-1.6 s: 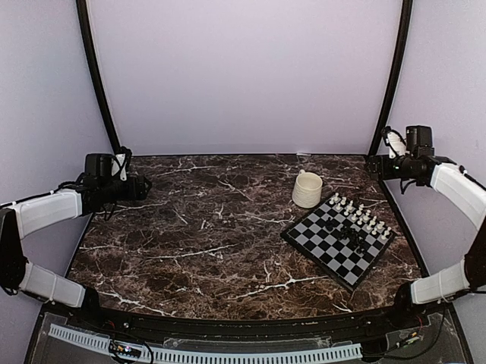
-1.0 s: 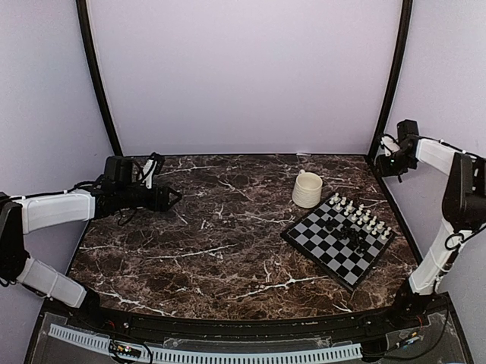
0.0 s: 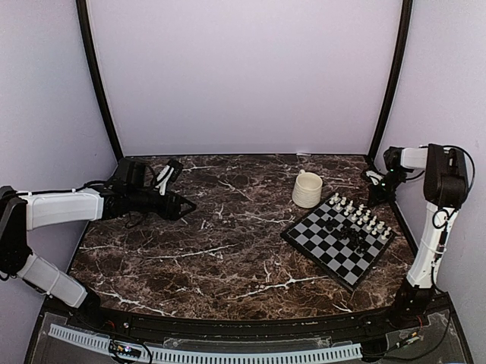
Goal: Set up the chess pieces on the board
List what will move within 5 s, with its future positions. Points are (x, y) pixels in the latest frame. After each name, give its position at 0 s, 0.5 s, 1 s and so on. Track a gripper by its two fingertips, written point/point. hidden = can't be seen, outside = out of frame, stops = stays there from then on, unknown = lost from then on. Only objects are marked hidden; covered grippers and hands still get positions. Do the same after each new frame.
chessboard: (339, 238) (335, 246) (331, 254) (327, 259) (327, 259) (327, 259) (327, 259) (323, 259) (311, 257) (295, 256) (279, 256)
black rook: (359, 250) (357, 257) (354, 265) (352, 269) (352, 269) (352, 269) (352, 269) (349, 267) (338, 262) (323, 258) (307, 255)
black pawn: (327, 223) (322, 231) (317, 239) (313, 246) (313, 246) (313, 246) (313, 246) (308, 245) (294, 245) (276, 245) (258, 247)
black bishop: (354, 237) (350, 244) (347, 252) (344, 256) (344, 256) (344, 256) (344, 256) (340, 255) (328, 251) (312, 248) (294, 247)
black pawn: (364, 249) (362, 256) (359, 263) (358, 268) (358, 268) (358, 268) (358, 268) (354, 266) (343, 260) (329, 256) (312, 253)
left gripper: (196, 205)/(195, 208) (196, 205)/(195, 208) (197, 205)/(196, 208) (198, 206)/(197, 209) (204, 213)/(203, 216) (216, 221)/(214, 224) (230, 230)/(228, 233) (238, 234)/(236, 237) (236, 236)/(235, 239) (226, 247)/(225, 250) (219, 261)/(217, 265)
right gripper: (368, 205)/(371, 207) (355, 208)/(358, 210) (342, 212)/(345, 213) (333, 214)/(337, 216) (359, 220)/(363, 222) (380, 239)/(384, 242) (383, 255)/(387, 257) (374, 253)/(377, 255) (360, 248)/(363, 251) (343, 243)/(345, 246) (326, 245)/(329, 248)

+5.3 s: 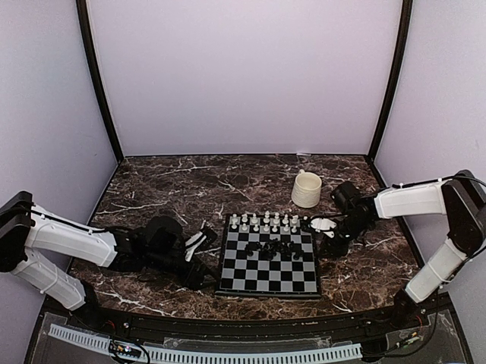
chessboard: (268, 256) (261, 254) (255, 252) (254, 251) (251, 246) (248, 239) stops
black rook: (296, 255) (288, 251) (282, 249) (281, 248) (278, 242) (275, 234) stops
black pawn: (247, 248) (238, 247) (232, 246) (231, 245) (229, 241) (227, 234) stops
black bishop: (283, 246) (275, 244) (268, 241) (267, 240) (264, 235) (261, 227) stops
black pawn: (301, 252) (293, 248) (286, 246) (285, 245) (282, 239) (279, 231) stops
left gripper: (217, 278)/(213, 284) (220, 287)/(215, 291) (216, 293)/(212, 297) (216, 293)/(212, 297) (219, 287)/(215, 291) (219, 272)/(215, 277) (209, 225)/(205, 232) (200, 193)/(198, 197) stops
right gripper: (317, 253)/(320, 256) (310, 252)/(312, 255) (304, 250)/(306, 253) (302, 248)/(305, 251) (300, 245)/(303, 248) (300, 238)/(303, 241) (298, 218)/(302, 222) (279, 223)/(284, 227) (275, 226)/(281, 230) stops

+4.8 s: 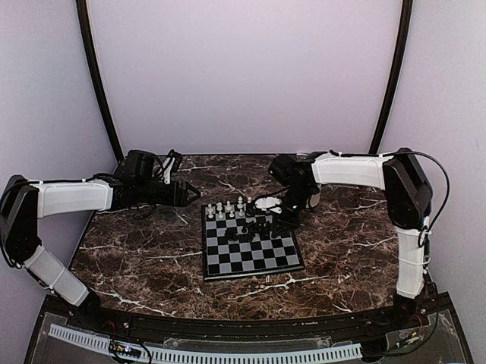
black rook: (275, 234) (278, 230) (297, 248) (292, 257) stops
black pawn: (227, 234) (227, 234) (227, 234) (227, 234) (227, 234) (227, 234) (227, 234) (227, 234) (227, 234) (225, 236) (217, 241)
left gripper: (200, 193)/(199, 197) (201, 193)/(200, 198) (201, 193)/(200, 198) (202, 194)/(200, 199) (202, 195)/(200, 199) (203, 197)/(201, 201) (215, 210)/(209, 216) (224, 222)/(216, 228) (227, 227)/(221, 232) (227, 231)/(224, 234) (219, 237)/(216, 240)
right gripper: (273, 230)/(277, 232) (276, 226)/(280, 228) (296, 245)/(300, 248) (291, 254)/(295, 256) (290, 254)/(295, 257) (292, 248)/(298, 252) (323, 224)/(328, 229) (346, 207)/(350, 213) stops

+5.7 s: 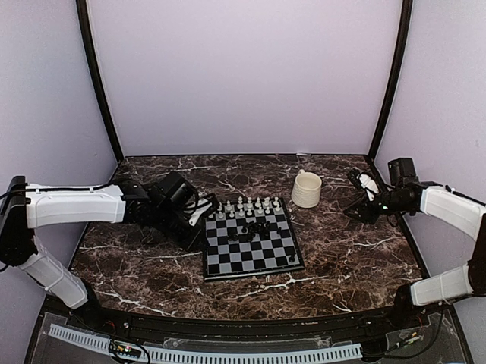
black pawn: (207, 249) (209, 257) stops
left gripper: (209, 245)/(206, 248) (211, 254)/(208, 257) (213, 258)/(210, 261) (216, 256)/(211, 259) (223, 252)/(214, 257) (240, 242)/(231, 247) (257, 232)/(248, 237) (267, 226)/(258, 230) (266, 225)/(260, 229) (264, 222)/(259, 225) (262, 214)/(257, 217)

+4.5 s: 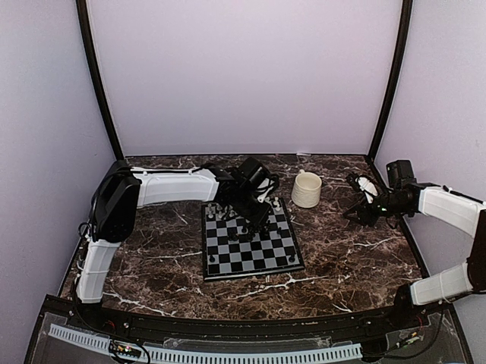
black bishop: (261, 227) (260, 217) (234, 244) (234, 260) (236, 264) stops
left gripper: (264, 223)/(259, 226) (264, 212)/(258, 216) (237, 239)/(231, 243) (237, 257)/(232, 260) (239, 261)/(234, 264) (240, 261)/(235, 265) (240, 261)/(234, 265) (241, 259)/(231, 267) stops

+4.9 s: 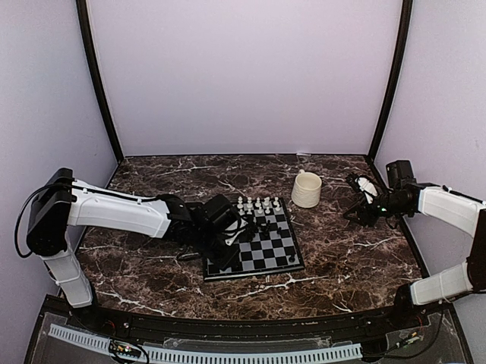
black pawn: (279, 231) (279, 231) (279, 231) (279, 231) (279, 231) (279, 231) (279, 231) (283, 231) (289, 239) (290, 246) (289, 250)
left gripper: (239, 259)/(227, 268) (239, 241)/(227, 250) (237, 207)/(226, 217) (207, 178)/(199, 188) (203, 179)/(196, 189) (204, 180)/(197, 190) stops
right gripper: (342, 213)/(347, 218) (336, 213)/(341, 218) (323, 212)/(329, 216) (291, 214)/(297, 218) (279, 222)/(285, 226) (277, 226)/(283, 229) (278, 227)/(282, 230) (281, 228)/(285, 230) (288, 236)/(292, 238) (288, 243)/(292, 245) (287, 247)/(291, 249)

